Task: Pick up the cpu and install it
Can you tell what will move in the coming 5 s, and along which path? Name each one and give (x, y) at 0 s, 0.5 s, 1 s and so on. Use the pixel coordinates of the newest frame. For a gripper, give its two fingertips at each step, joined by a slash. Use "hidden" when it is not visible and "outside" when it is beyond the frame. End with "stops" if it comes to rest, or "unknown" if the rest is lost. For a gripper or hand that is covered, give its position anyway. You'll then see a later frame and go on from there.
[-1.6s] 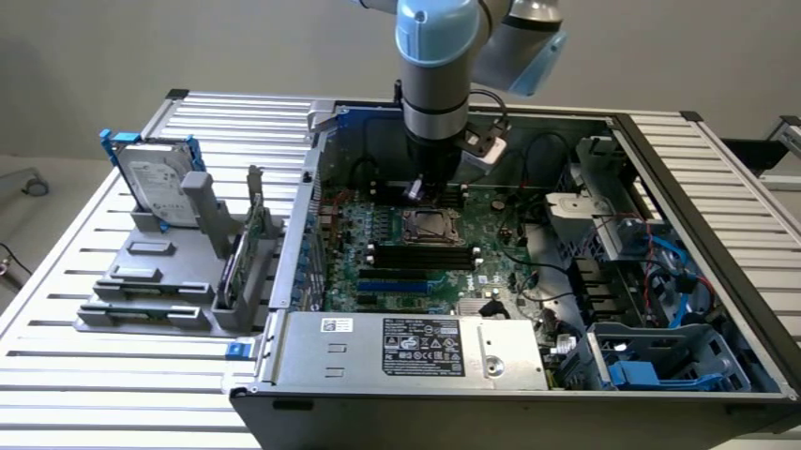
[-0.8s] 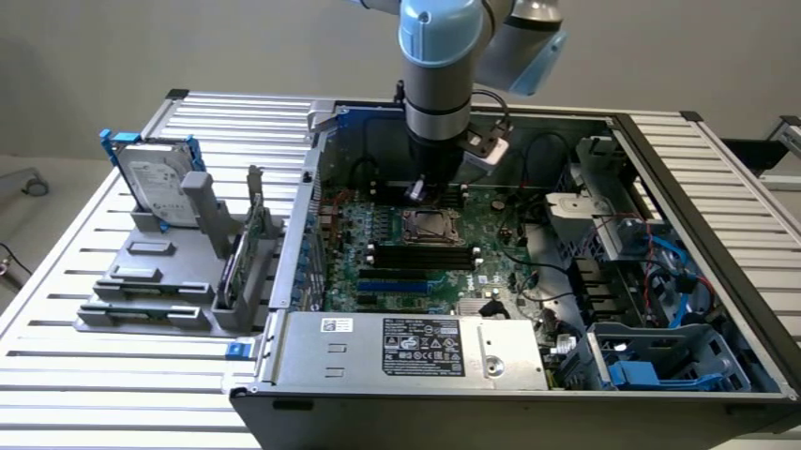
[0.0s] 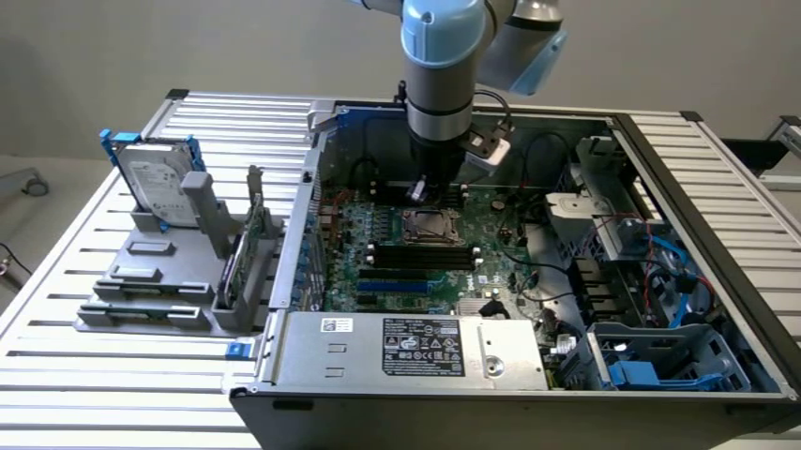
gripper: (438, 206)/(438, 206) (438, 206)/(438, 206) (438, 205)/(438, 205) (438, 203)/(438, 203) (437, 203)/(437, 202) (431, 205)/(431, 205) (425, 208)/(426, 207) stops

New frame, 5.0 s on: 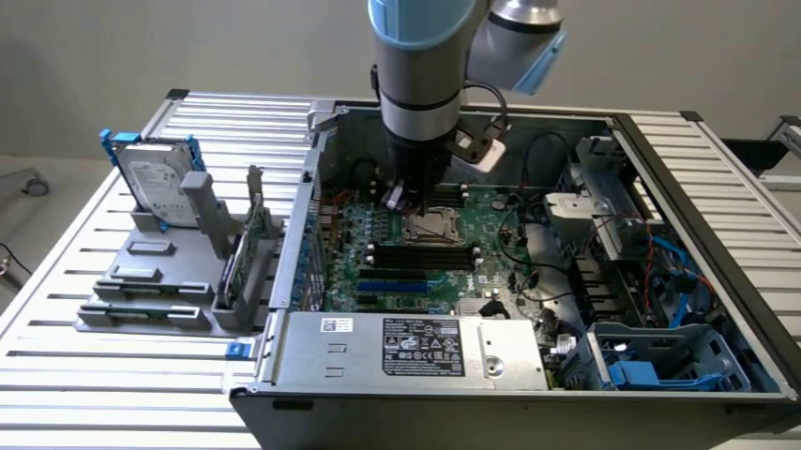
gripper: (421, 212)/(421, 212) (420, 218)/(420, 218) (413, 221)/(414, 220) (411, 221)/(411, 221) (410, 224)/(410, 224) (407, 226)/(407, 225) (406, 228)/(406, 227) (404, 231)/(405, 230) stops

